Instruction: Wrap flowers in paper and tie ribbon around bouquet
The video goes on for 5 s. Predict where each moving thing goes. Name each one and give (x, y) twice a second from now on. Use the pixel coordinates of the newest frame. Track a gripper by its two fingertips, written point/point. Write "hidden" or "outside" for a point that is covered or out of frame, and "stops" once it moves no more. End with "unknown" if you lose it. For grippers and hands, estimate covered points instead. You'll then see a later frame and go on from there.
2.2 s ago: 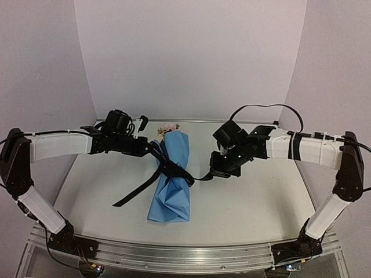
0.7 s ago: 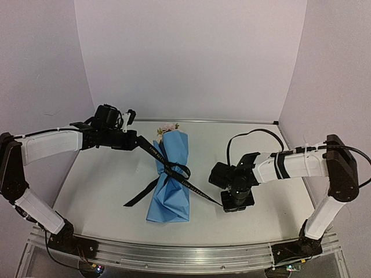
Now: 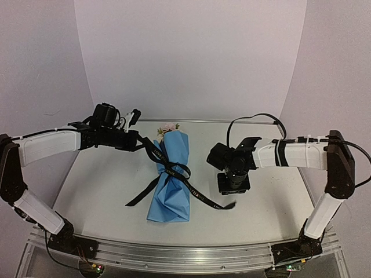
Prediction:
right gripper: (221, 193)/(233, 193) (202, 182)/(210, 185) (189, 179)/(192, 186) (191, 185)/(194, 191) (190, 183)/(193, 188) (190, 181)/(192, 185) (194, 191)/(198, 197) (192, 190)/(197, 197) (189, 187)/(194, 194) (182, 174)/(185, 178) (177, 166)/(179, 168)

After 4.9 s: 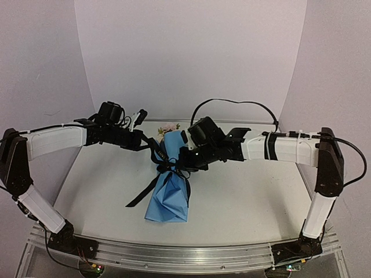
left gripper: (151, 144)/(151, 146) (151, 144)/(151, 146) (152, 145)/(152, 147) (153, 146)/(153, 148) (153, 147)/(153, 150) (154, 148)/(154, 150) (154, 148)/(154, 150) (154, 148)/(154, 150) (154, 148)/(154, 150) (158, 149)/(158, 152) (160, 153)/(159, 156)
right gripper: (176, 164)/(178, 167) (180, 169)/(182, 172) (181, 170)/(184, 173) (180, 169)/(183, 172) (180, 168)/(183, 172) (181, 167)/(185, 170) (182, 165)/(188, 169) (183, 166)/(189, 170) (183, 168)/(189, 172) stops

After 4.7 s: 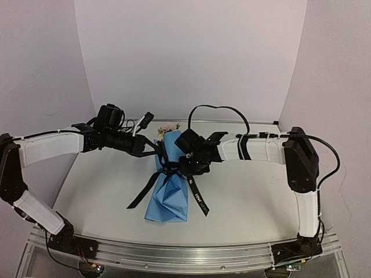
left gripper: (159, 149)/(159, 152) (160, 155)/(159, 158) (160, 161)/(159, 164) stops
right gripper: (180, 171)/(186, 175) (184, 170)/(189, 174) (187, 170)/(193, 175) (190, 185)/(195, 192) (189, 190)/(193, 195) (191, 194)/(195, 198) (195, 198)/(199, 202) (193, 197)/(197, 201) (191, 195)/(195, 201) (190, 193)/(193, 199) (189, 187)/(191, 190)

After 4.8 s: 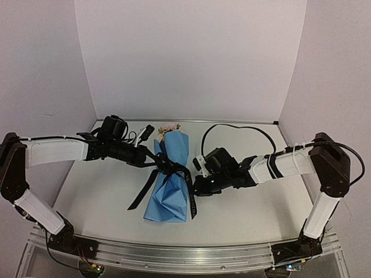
right gripper: (192, 191)/(194, 194) (185, 182)/(187, 185) (177, 173)/(180, 175) (176, 171)/(178, 174) (175, 169)/(177, 172) (184, 178)/(186, 181) (193, 187)/(196, 191) (187, 195)/(191, 199) (188, 199)/(191, 203) (189, 194)/(192, 198) (169, 171)/(171, 173)

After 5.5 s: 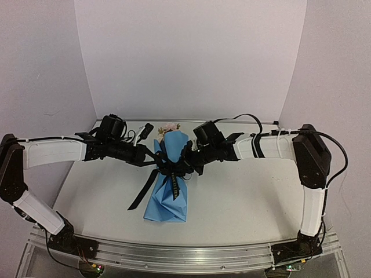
right gripper: (173, 169)/(176, 171) (174, 169)/(177, 171) (176, 170)/(178, 172) (177, 170)/(179, 173) (178, 170)/(183, 175) (186, 167)/(193, 174) (190, 171)/(194, 175) (187, 171)/(191, 176) (185, 172)/(188, 176) (182, 173)/(186, 177) (180, 175)/(184, 179)

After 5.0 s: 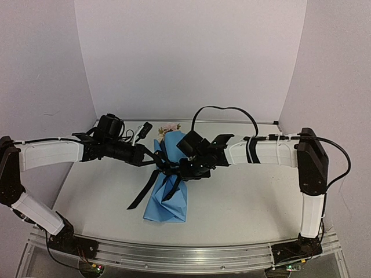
bouquet in blue paper: (169, 178) (169, 178) (169, 178) (169, 178) (169, 178) (169, 178) (169, 178) (169, 178) (170, 179) (176, 178) (181, 177)
left gripper: (158, 159)/(158, 162) (157, 161)/(156, 164) (154, 163)/(154, 166) (153, 163)/(152, 166) stops
right gripper: (180, 175)/(184, 179) (173, 174)/(178, 179) (170, 176)/(175, 181) (171, 175)/(176, 180) (175, 171)/(180, 176) (187, 161)/(191, 165) (182, 161)/(187, 166) (180, 169)/(185, 173) (183, 171)/(186, 174) (188, 169)/(190, 171) (190, 166)/(193, 168)

